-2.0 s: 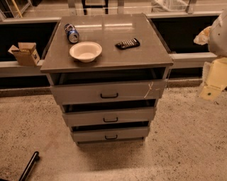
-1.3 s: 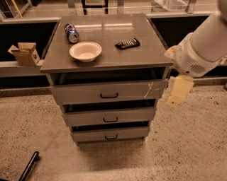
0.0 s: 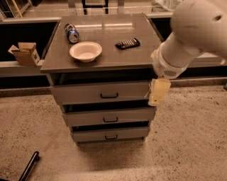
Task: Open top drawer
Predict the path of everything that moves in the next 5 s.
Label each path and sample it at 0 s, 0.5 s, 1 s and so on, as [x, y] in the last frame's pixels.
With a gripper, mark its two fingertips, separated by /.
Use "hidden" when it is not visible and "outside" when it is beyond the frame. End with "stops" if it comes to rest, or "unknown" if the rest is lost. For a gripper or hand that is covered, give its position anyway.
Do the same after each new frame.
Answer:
grey drawer with tape marks: [109, 87] [109, 87] [109, 87] [109, 87] [109, 87] [109, 87] [109, 87] [109, 87] [109, 88] [109, 91] [109, 97]
robot gripper: [152, 104]/[152, 56] [153, 107]/[151, 60] [153, 109]/[150, 66] [152, 111]/[147, 71] [152, 112]/[145, 75] [152, 113]/[142, 78] [149, 111]/[138, 78] [147, 107]/[136, 78] [146, 107]/[135, 81] [148, 110]/[135, 85] [150, 117]/[137, 94]

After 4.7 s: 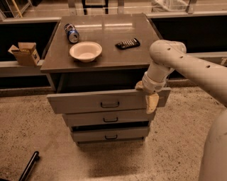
grey drawer with tape marks: [109, 93] [109, 97] [109, 100] [109, 101] [109, 101] [109, 101] [109, 101] [109, 101] [109, 104] [110, 109] [110, 117]
robot gripper: [149, 112]/[136, 88] [151, 118]/[138, 95] [153, 119]/[142, 100] [152, 113]/[147, 102] [150, 99]/[146, 89] [142, 94]/[141, 88] [139, 94]/[138, 88] [139, 100]/[138, 92] [143, 108]/[140, 92] [147, 117]/[141, 91] [152, 126]/[143, 95]

